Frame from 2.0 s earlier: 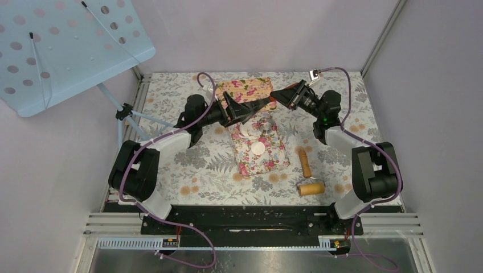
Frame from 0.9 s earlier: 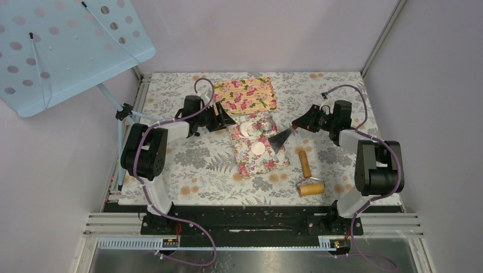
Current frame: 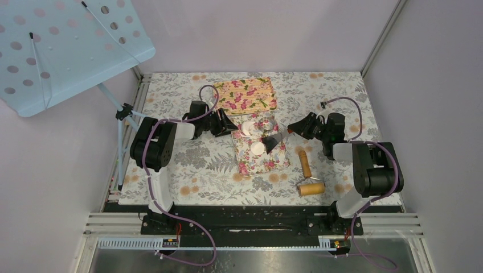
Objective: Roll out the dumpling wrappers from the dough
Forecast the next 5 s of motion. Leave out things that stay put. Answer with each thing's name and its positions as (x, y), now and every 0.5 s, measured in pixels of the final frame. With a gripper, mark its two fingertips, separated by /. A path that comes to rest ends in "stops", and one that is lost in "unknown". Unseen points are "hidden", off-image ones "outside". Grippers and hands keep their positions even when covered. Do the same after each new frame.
metal scraper with orange handle: (284, 135) (277, 137) (271, 138) (268, 139) (267, 139) (270, 138) (273, 137) (273, 137) (267, 139) (263, 141) (261, 141)
round white dough wrapper: (257, 149) (251, 150) (246, 153) (244, 153) (243, 152) (245, 152) (247, 152) (248, 152) (245, 152) stops
robot's right gripper: (289, 126)/(290, 127) (282, 127)/(284, 128) (277, 129)/(278, 130) (274, 131)/(276, 131) (273, 129)/(273, 130) (276, 124)/(277, 125) (280, 125)/(281, 126) (280, 128)/(281, 129) (271, 131)/(272, 132) (269, 132)/(270, 133) (266, 132)/(266, 133)

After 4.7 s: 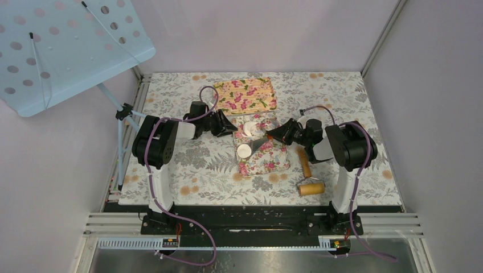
metal scraper with orange handle: (262, 141) (261, 141) (261, 138) (262, 129) (270, 97) (277, 75) (283, 86) hidden hidden (300, 121) (300, 121)
round white dough wrapper: (244, 151) (242, 151) (242, 148) (243, 138) (249, 107) (253, 85) (242, 99) stops
robot's left gripper: (234, 131)/(237, 129) (233, 131)/(241, 125) (227, 128)/(237, 121) (216, 120)/(226, 114) (196, 123)/(207, 118) (196, 125)/(206, 123) (197, 125)/(206, 123) (193, 122)/(207, 123) (201, 131)/(215, 135) (197, 128)/(213, 135) (187, 128)/(205, 137)
robot's right gripper: (268, 132)/(268, 133) (265, 131)/(266, 133) (266, 131)/(266, 133) (268, 121)/(268, 122) (276, 78)/(277, 79) (284, 70)/(285, 71) (286, 79)/(288, 80) (316, 69)/(319, 69) (339, 113)/(342, 111) (330, 118)/(333, 115) (318, 130)/(333, 117)

